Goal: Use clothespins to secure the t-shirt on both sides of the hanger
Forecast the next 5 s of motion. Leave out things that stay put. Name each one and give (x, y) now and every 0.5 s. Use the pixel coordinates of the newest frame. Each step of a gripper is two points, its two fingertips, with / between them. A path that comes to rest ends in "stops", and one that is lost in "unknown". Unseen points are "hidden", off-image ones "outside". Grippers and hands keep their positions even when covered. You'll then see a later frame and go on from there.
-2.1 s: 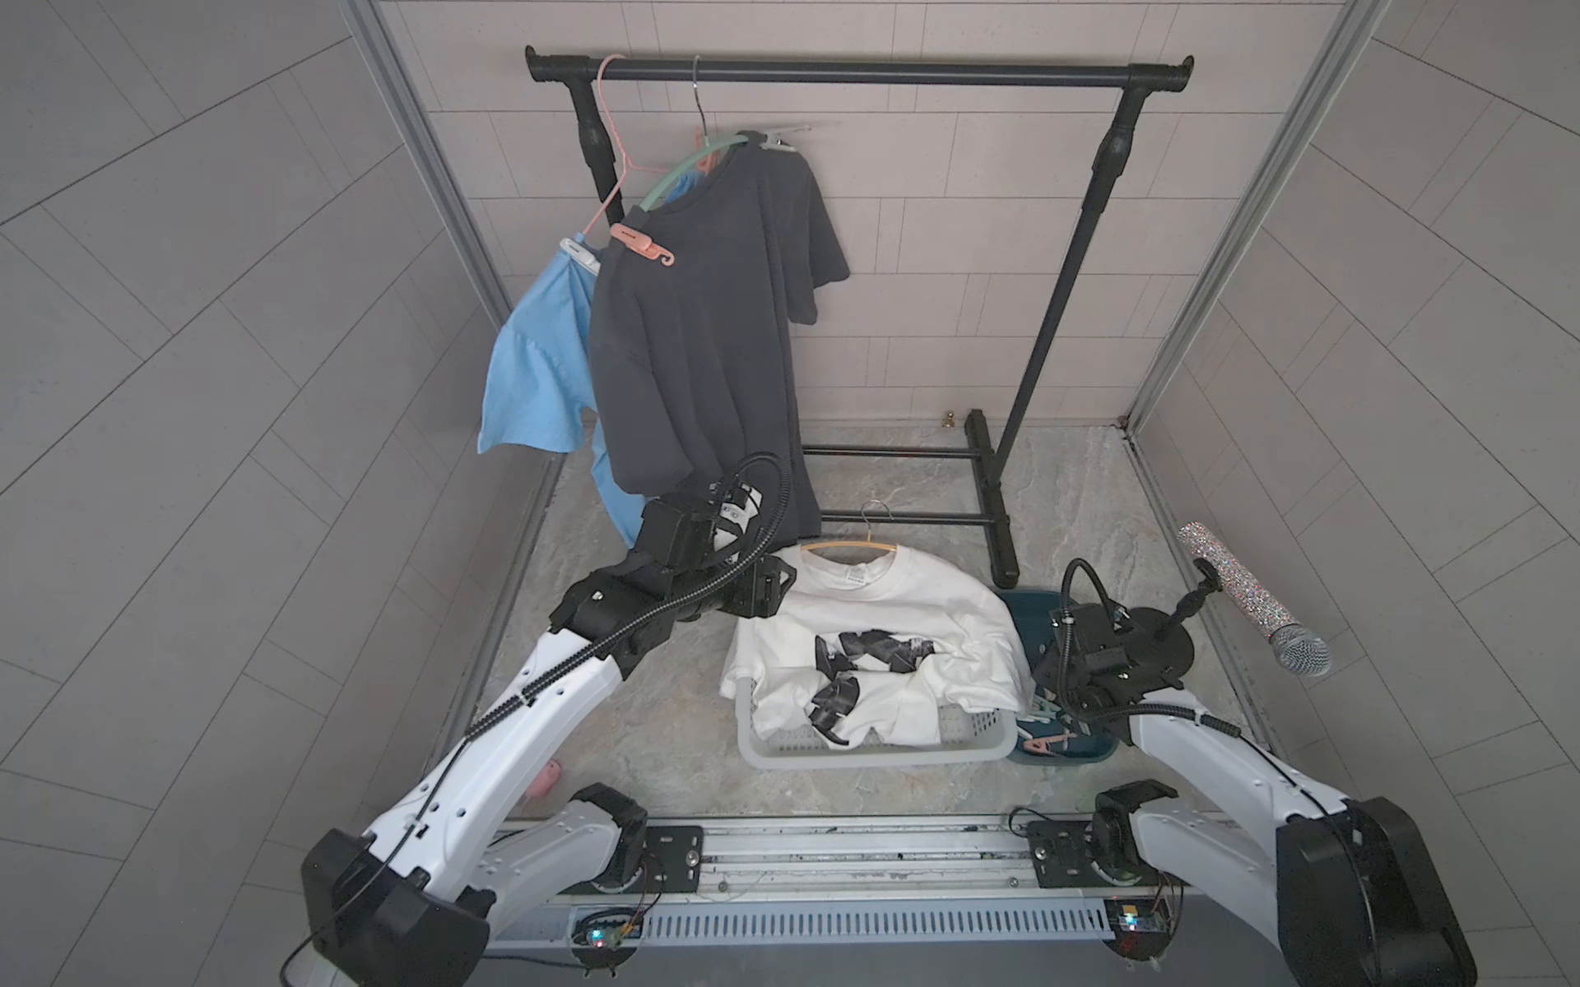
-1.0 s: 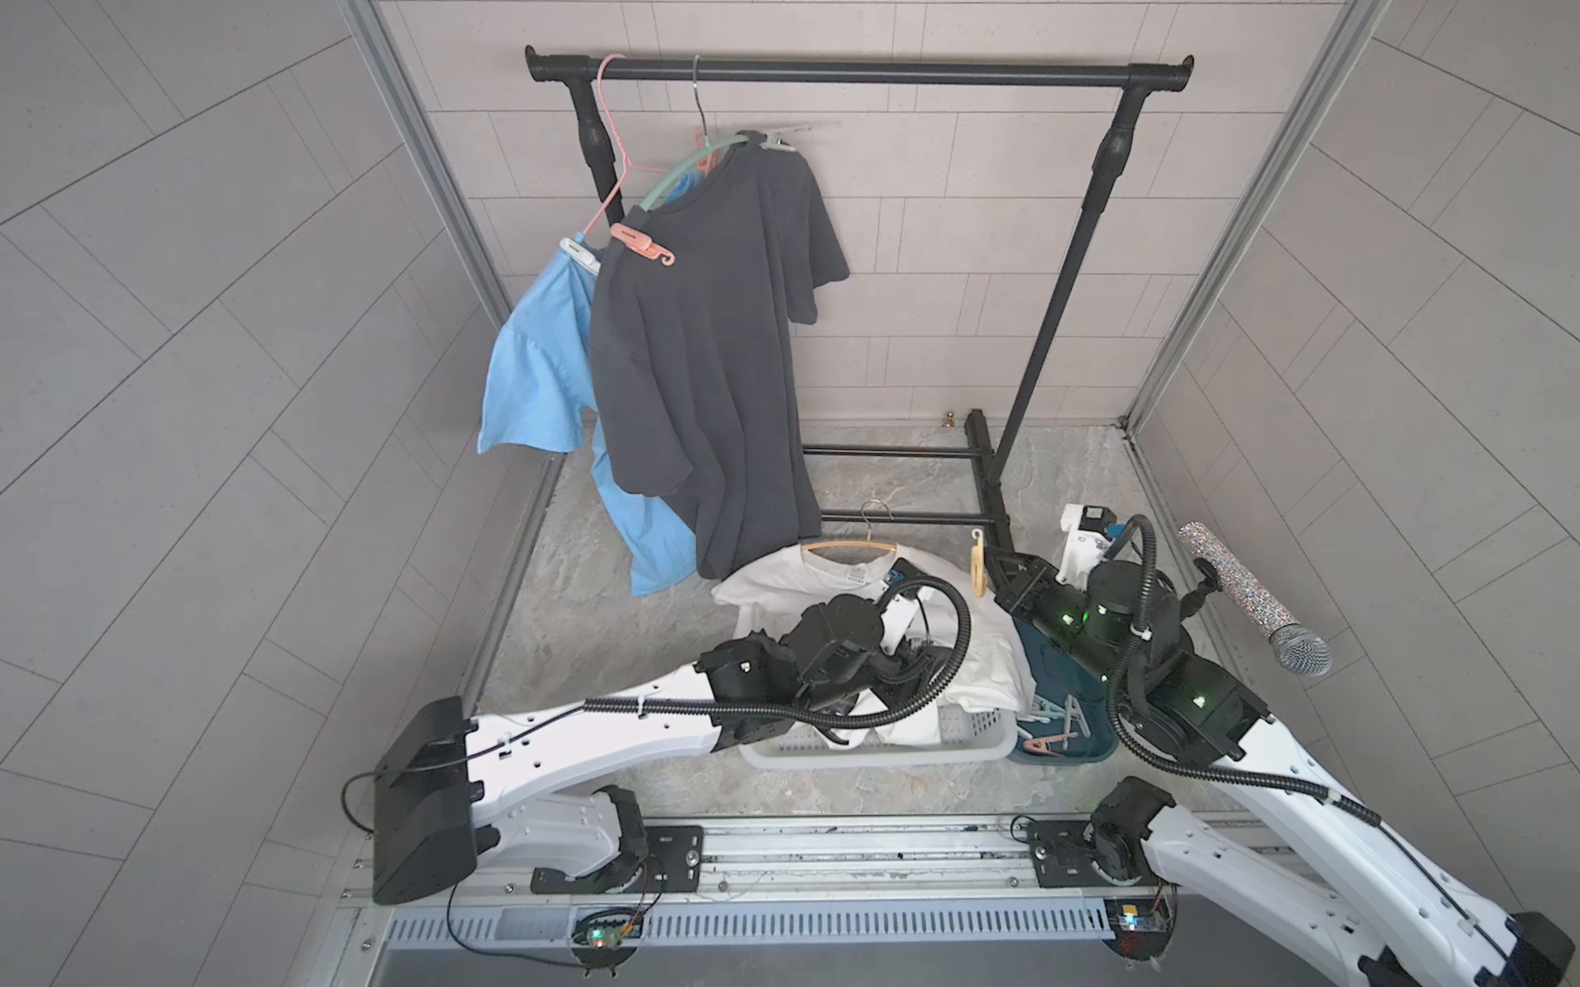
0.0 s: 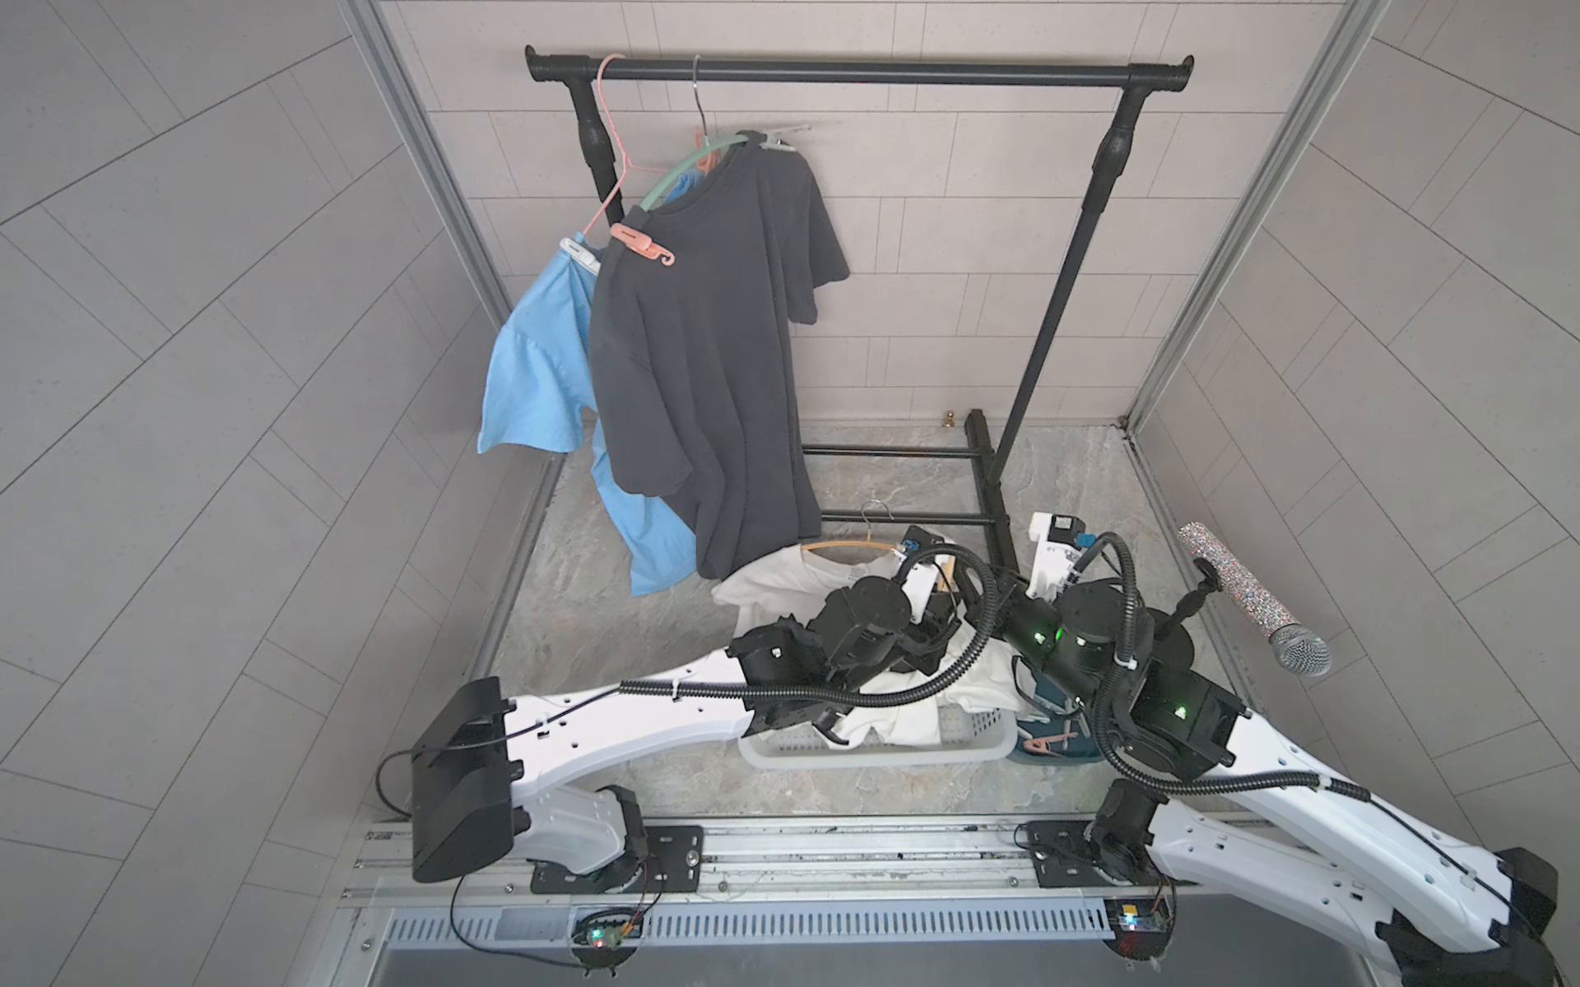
left gripper: (945, 587)/(960, 597) (936, 582)/(945, 592) (925, 580)/(935, 590) (923, 580)/(933, 590) (923, 580)/(933, 590) (923, 580)/(933, 590) (921, 578)/(931, 587) (911, 574)/(930, 599) (869, 561)/(897, 601) (814, 547)/(831, 569) (813, 548)/(830, 569)
right gripper: (951, 563)/(955, 580) (970, 570)/(997, 639) (964, 583)/(1006, 661) (939, 565)/(970, 648) (939, 565)/(969, 645) (934, 563)/(961, 639) (936, 558)/(956, 630) (937, 555)/(937, 574) (939, 545)/(934, 557) stops

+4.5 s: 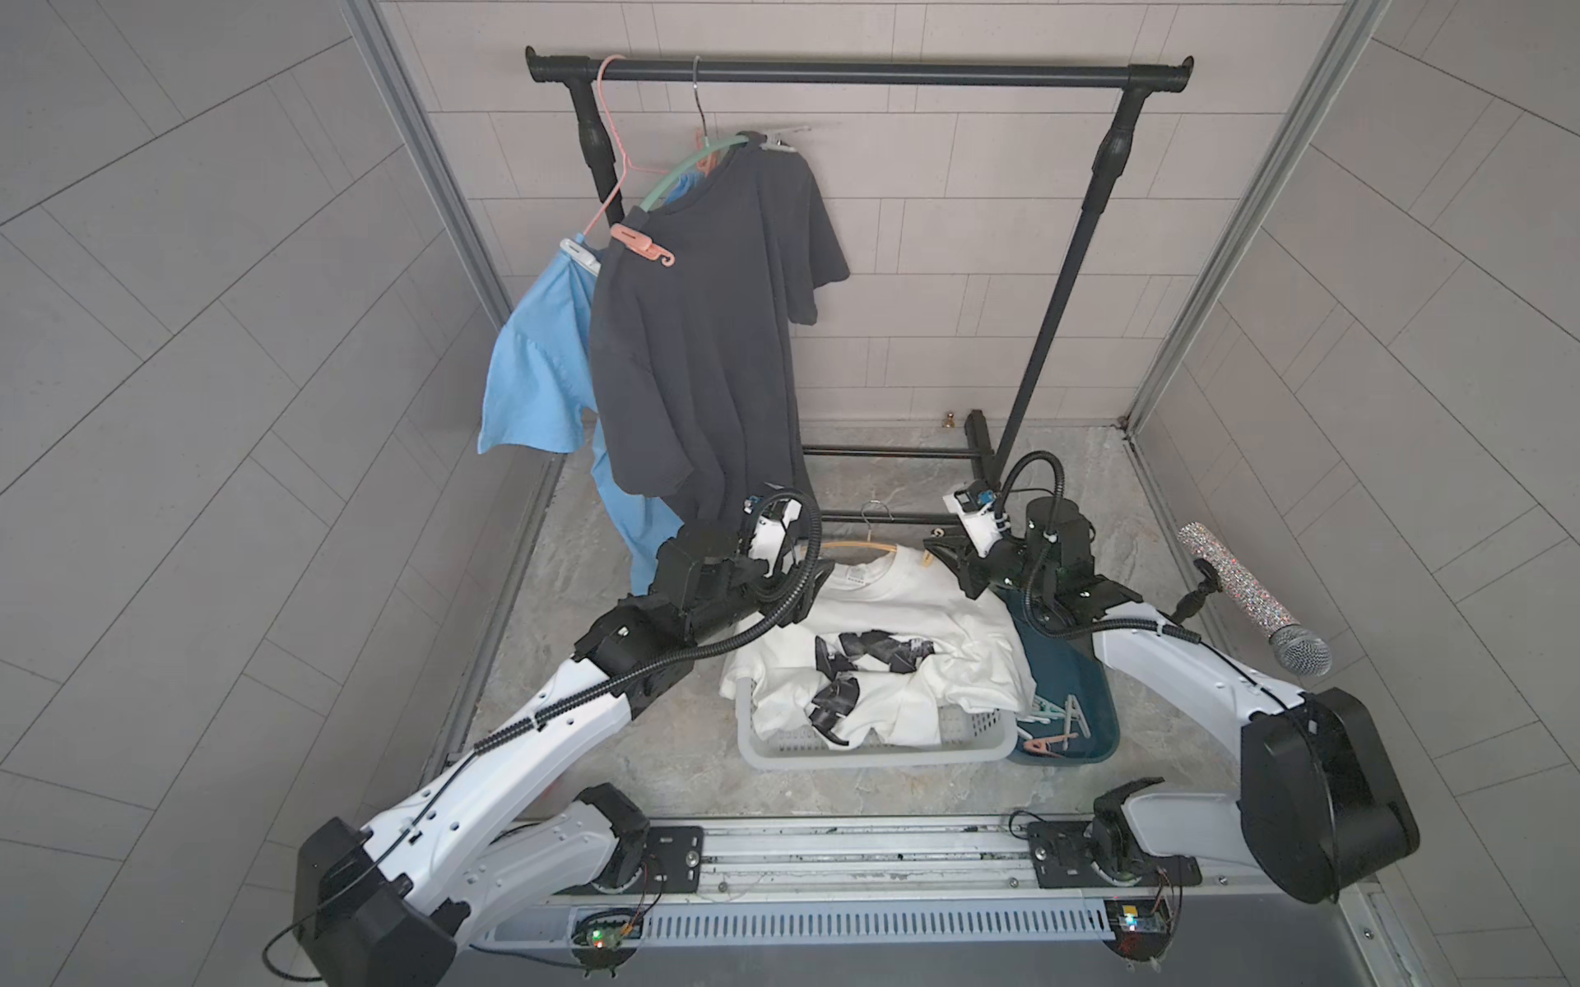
right gripper: (933, 538)/(928, 548) (934, 537)/(929, 548) (935, 536)/(930, 548) (938, 536)/(932, 548) (948, 537)/(940, 551) (972, 544)/(964, 562) (1044, 590)/(1043, 616) (1059, 671)/(1057, 693) (1043, 685)/(1049, 706) (1028, 698)/(1041, 718) (1029, 693)/(1044, 713)

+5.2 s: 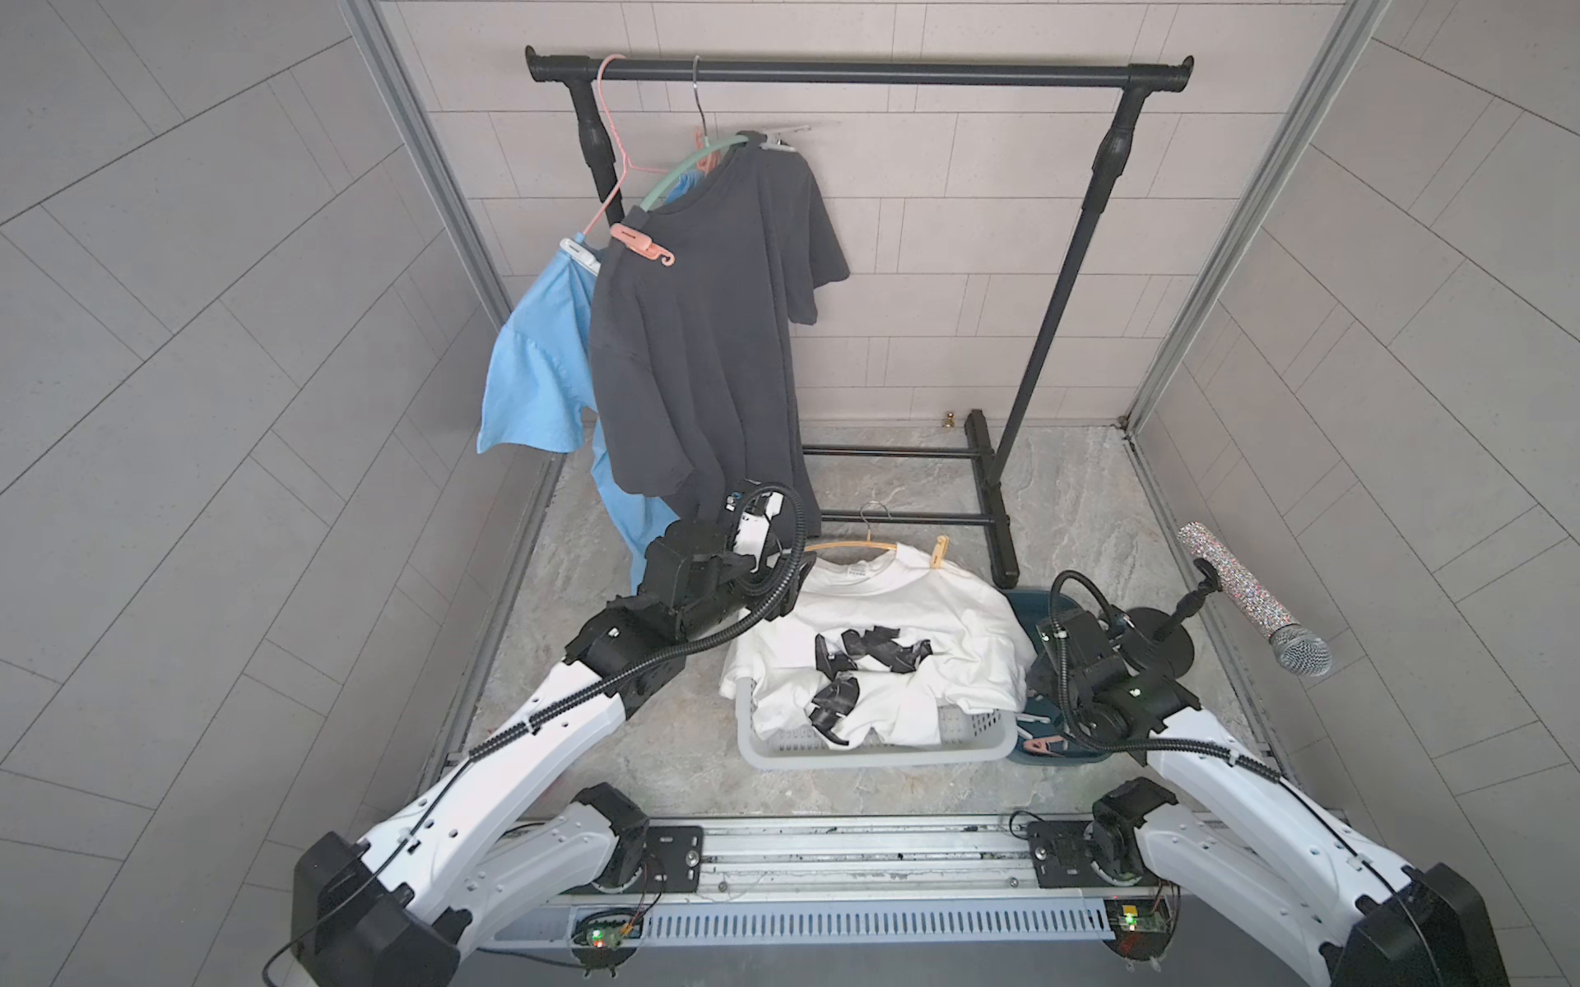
mint green clothespin: (1044, 713) (1044, 713) (1044, 713) (1056, 660) (1027, 608) hidden hidden hidden hidden (837, 565) (840, 559)
left gripper: (797, 543)/(815, 563) (797, 543)/(815, 563) (797, 543)/(815, 563) (796, 541)/(813, 560) (808, 548)/(827, 564) (836, 560)/(854, 577) (867, 572)/(882, 591) (897, 585)/(910, 606) (869, 578)/(879, 596) (826, 567)/(834, 578) (822, 560)/(829, 570)
right gripper: (1032, 688)/(1047, 708) (1030, 701)/(1044, 718) (1033, 706)/(1044, 718) (1052, 659)/(1052, 671) (1031, 603)/(1024, 614) (992, 590)/(986, 601) (962, 594)/(959, 607) (932, 599)/(931, 613) (938, 581)/(929, 598) (952, 557)/(932, 577) (896, 546)/(875, 567)

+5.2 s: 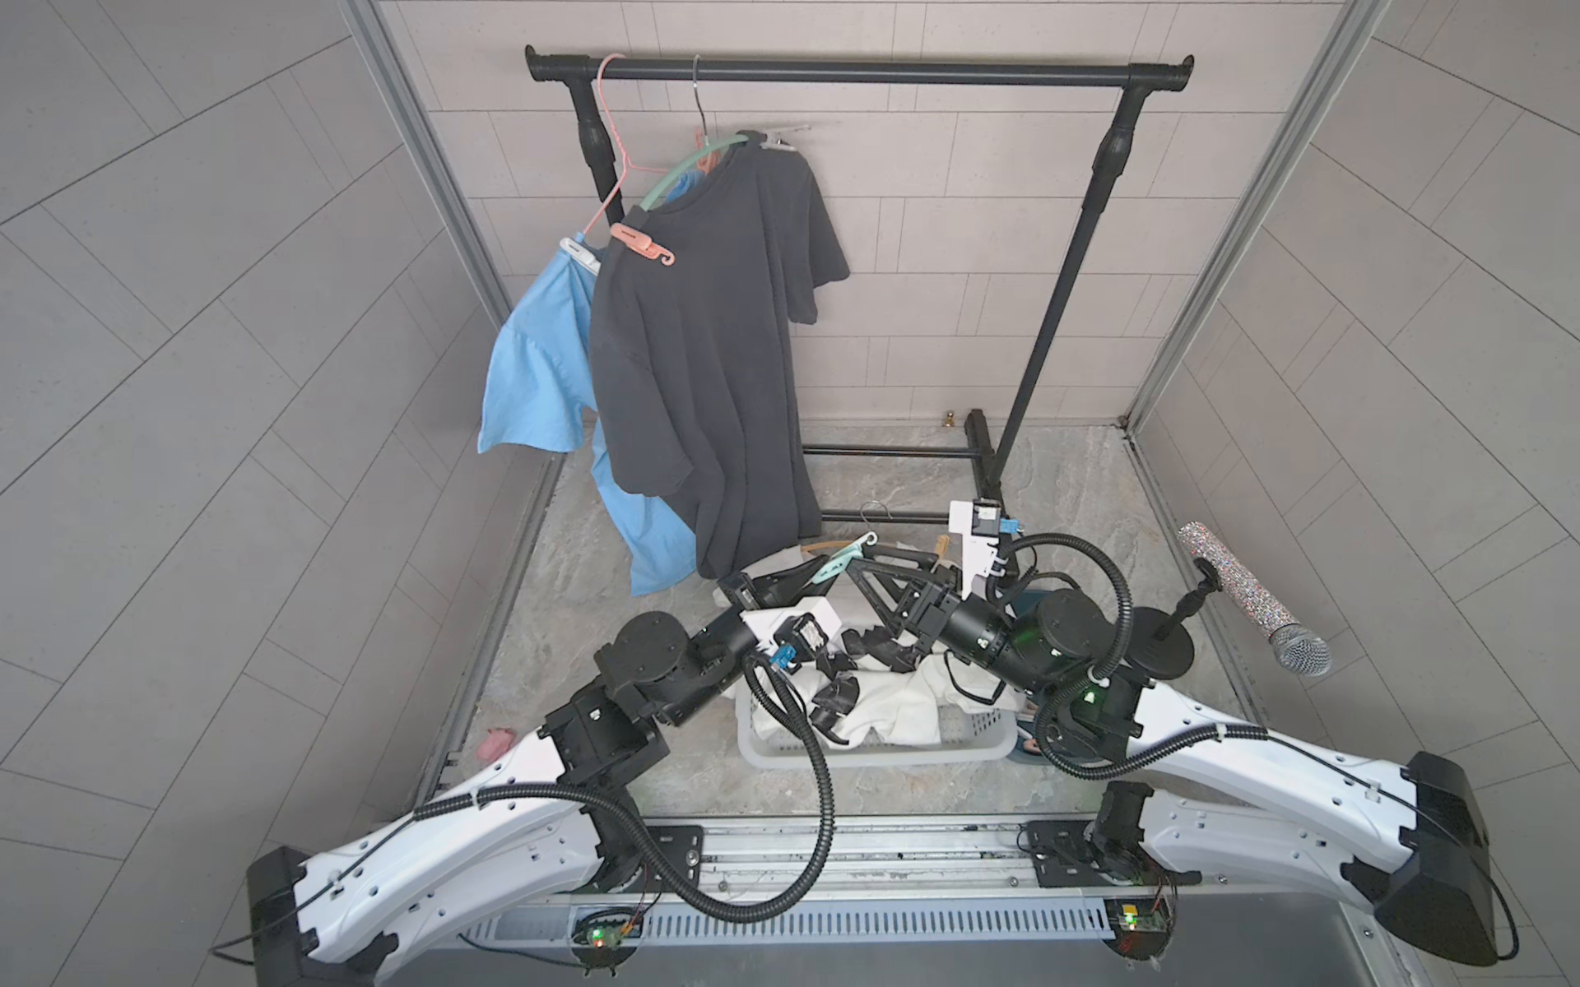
mint green clothespin: (844, 558) (844, 558) (837, 553) (817, 540) hidden hidden hidden hidden hidden hidden hidden
left gripper: (825, 560)/(832, 570) (827, 560)/(834, 572) (785, 541)/(808, 576) (716, 513)/(723, 535) (706, 518)/(714, 540) (714, 518)/(721, 540) (717, 518)/(724, 540) (723, 530)/(729, 554) (738, 545)/(743, 568) (758, 558)/(764, 578) (778, 570)/(785, 587)
right gripper: (869, 545)/(849, 568) (849, 550)/(837, 560) (839, 545)/(828, 556) (812, 533)/(807, 545) (765, 545)/(763, 558) (773, 531)/(770, 543) (764, 538)/(761, 550) (771, 534)/(768, 547) (784, 529)/(781, 541) (794, 526)/(792, 538) (805, 523)/(802, 535)

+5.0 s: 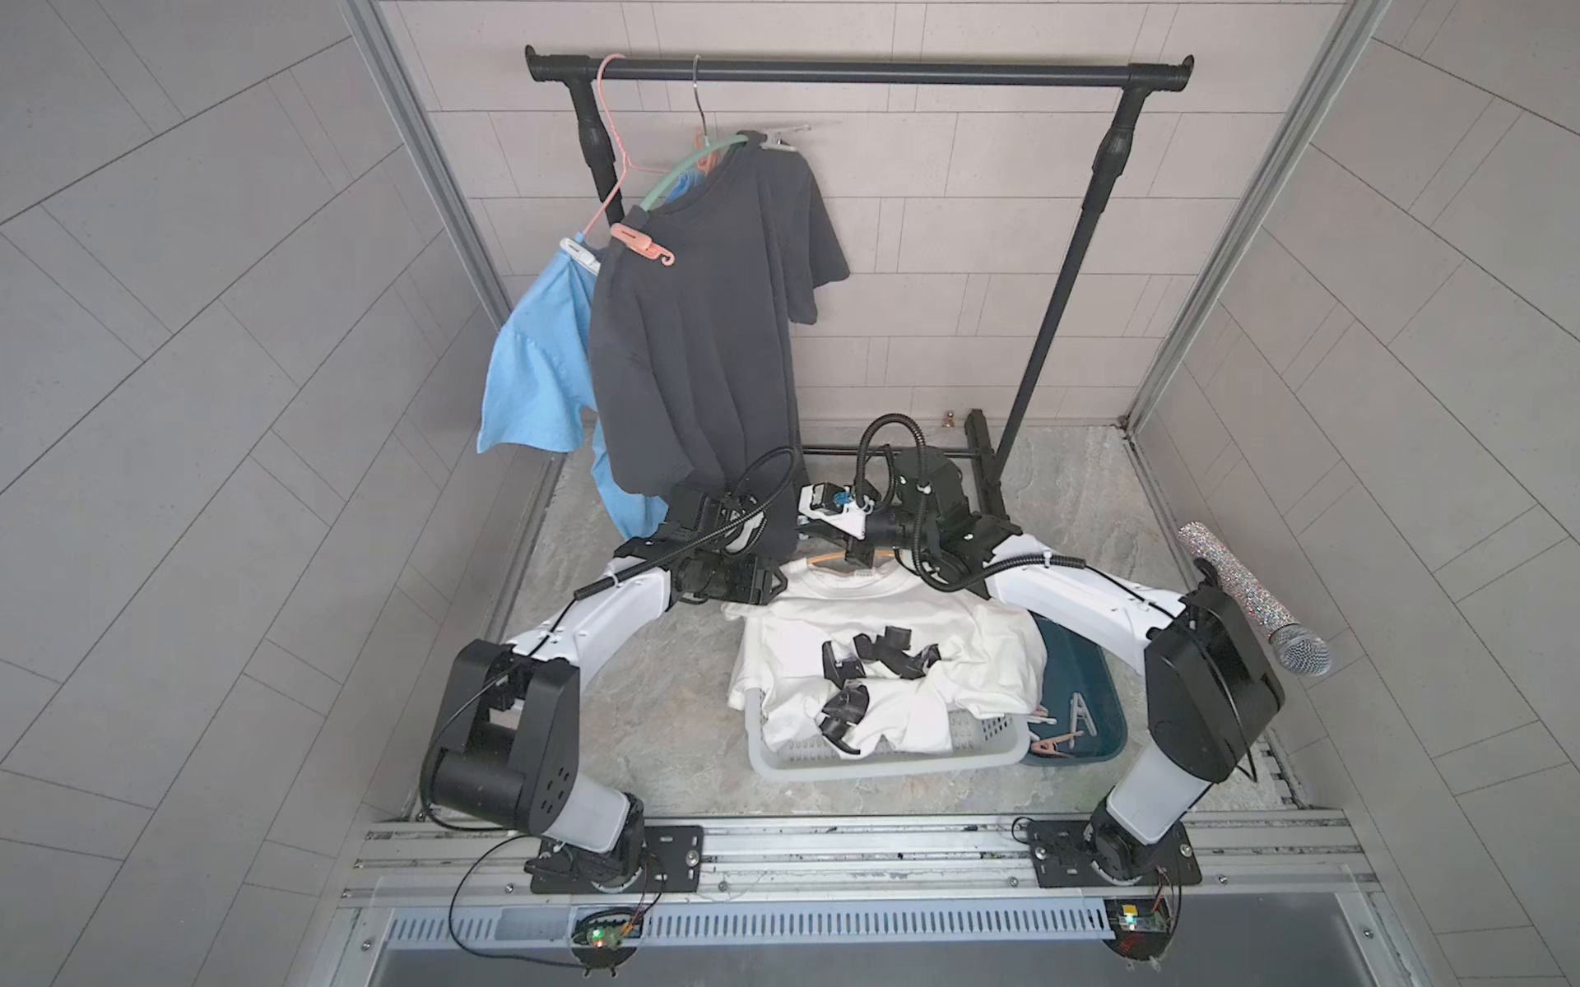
wooden hanger: (866, 563) (866, 563) (866, 561) (874, 572) (874, 572) (874, 572) (874, 572) (874, 572) (879, 570) (883, 529) (887, 520)
left gripper: (778, 570)/(785, 587) (774, 568)/(781, 585) (771, 566)/(776, 581) (753, 582)/(746, 619) (760, 555)/(746, 582) (755, 568)/(733, 595) (750, 577)/(726, 629) (758, 580)/(743, 617) (758, 565)/(753, 580) (764, 510)/(763, 524) (771, 490)/(771, 503)
right gripper: (805, 523)/(802, 535) (807, 525)/(804, 538) (813, 524)/(811, 536) (832, 496)/(829, 506) (866, 503)/(864, 513) (876, 528)/(874, 538) (864, 540)/(862, 550) (862, 540)/(859, 550) (864, 545)/(862, 555) (872, 531)/(870, 541) (856, 519)/(854, 532)

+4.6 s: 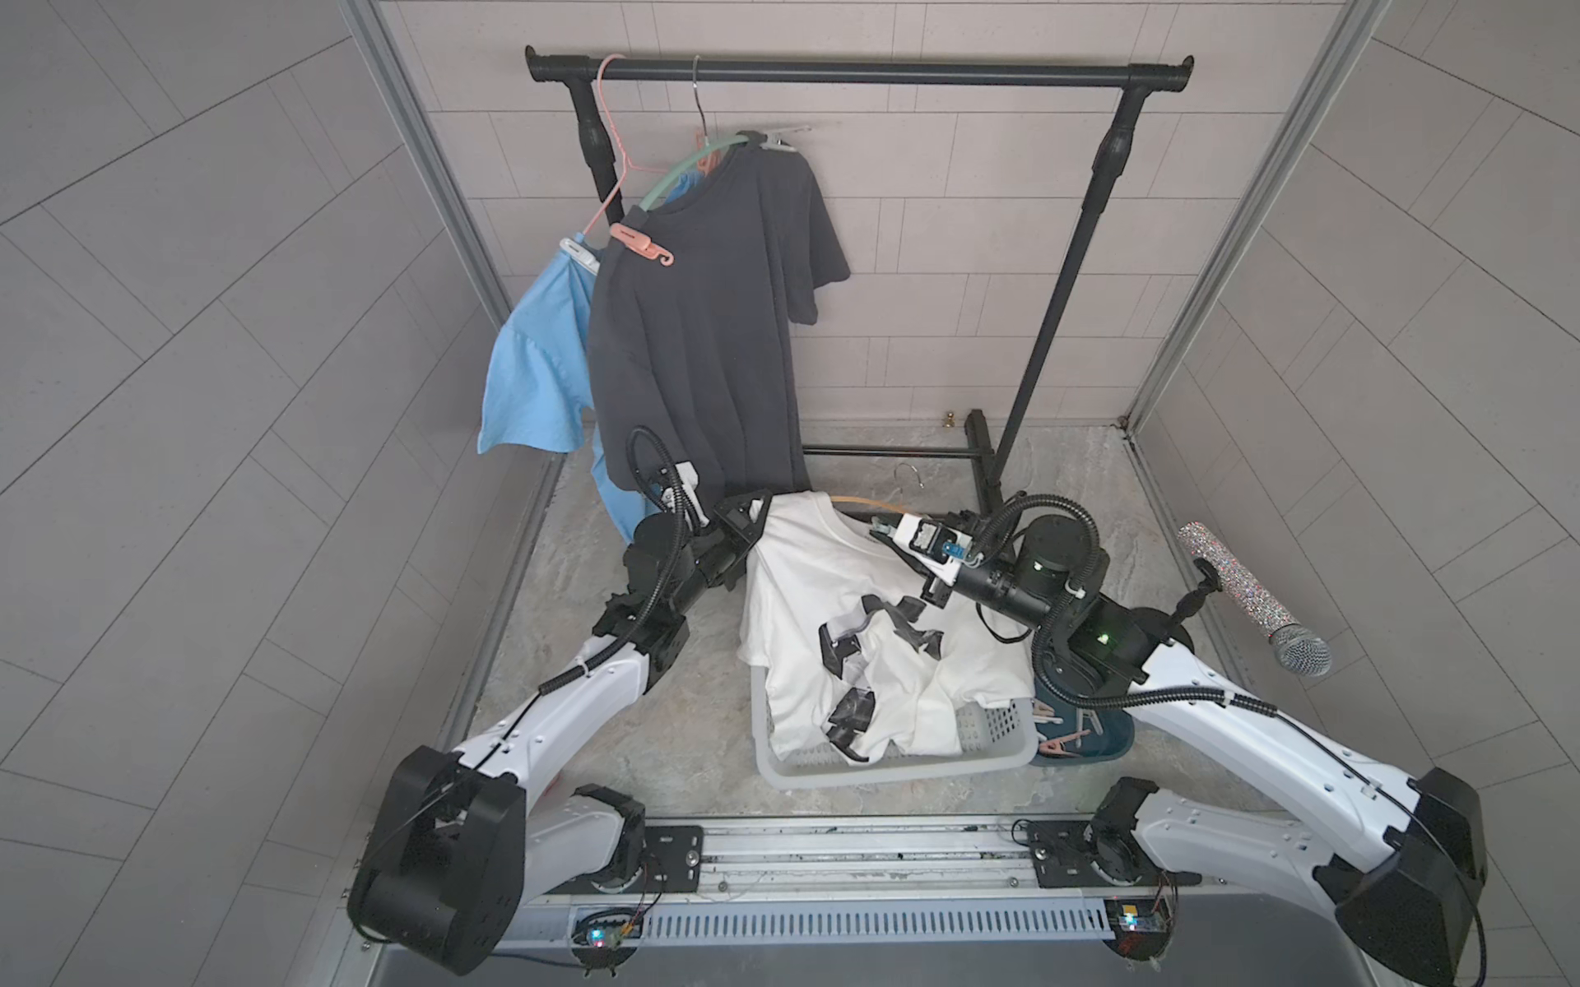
orange clothespin: hidden hidden hidden hidden (1000, 587) (989, 602) (928, 629) (928, 629) (936, 606) hidden hidden
mint green clothespin: (884, 535) (863, 529) (844, 523) (845, 522) (845, 519) (837, 527) (817, 550) (817, 550) (814, 544) (838, 552) (852, 573)
white t-shirt with black print: (874, 624) (873, 626) (872, 627) (873, 629) (875, 635) (869, 644) (837, 651) (837, 651) (838, 647) (848, 644) (859, 646)
wooden hanger: (884, 518) (888, 521) (891, 523) (892, 528) (895, 535) (892, 549) (864, 572) (864, 572) (869, 559) (890, 542) (903, 539)
left gripper: (768, 496)/(765, 511) (772, 488)/(773, 501) (775, 481)/(780, 491) (775, 483)/(780, 493) (775, 492)/(780, 501) (771, 503)/(776, 513) (753, 513)/(758, 523) (753, 513)/(758, 523) (752, 515)/(758, 525) (697, 529)/(737, 571) (672, 549)/(735, 623)
right gripper: (874, 526)/(872, 535) (850, 517)/(847, 530) (827, 508)/(825, 526) (829, 506)/(826, 525) (849, 492)/(838, 525) (915, 476)/(890, 528) (1035, 505)/(1004, 519) (934, 546)/(925, 554) (927, 508)/(921, 515) (961, 483)/(954, 493) (979, 470)/(972, 482)

